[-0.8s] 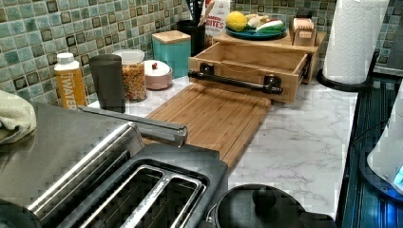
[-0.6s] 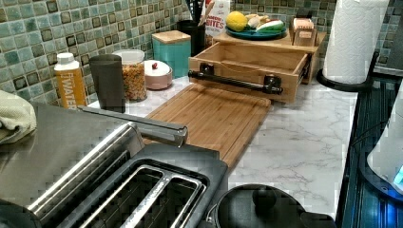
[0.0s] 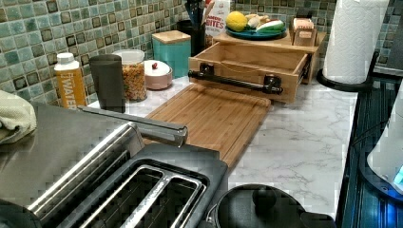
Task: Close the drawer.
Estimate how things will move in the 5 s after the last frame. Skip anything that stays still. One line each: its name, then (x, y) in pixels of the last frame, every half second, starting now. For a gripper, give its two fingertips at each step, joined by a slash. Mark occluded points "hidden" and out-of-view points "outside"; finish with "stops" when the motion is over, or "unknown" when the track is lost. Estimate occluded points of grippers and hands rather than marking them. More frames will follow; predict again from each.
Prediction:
wooden drawer with black handle: (251, 70) (251, 70) (251, 70) (251, 70) (251, 70) (251, 70) (251, 69) (256, 64) (266, 55) stops
black robot gripper: (196, 28)/(198, 26) (197, 48)/(200, 47) (203, 66)/(206, 64) (215, 78)/(217, 76) (227, 91)/(229, 89) (219, 90)/(222, 88) (219, 87)/(221, 85) (225, 82)/(228, 80) (237, 71)/(239, 69) (242, 67)/(244, 66) (242, 67)/(244, 66)

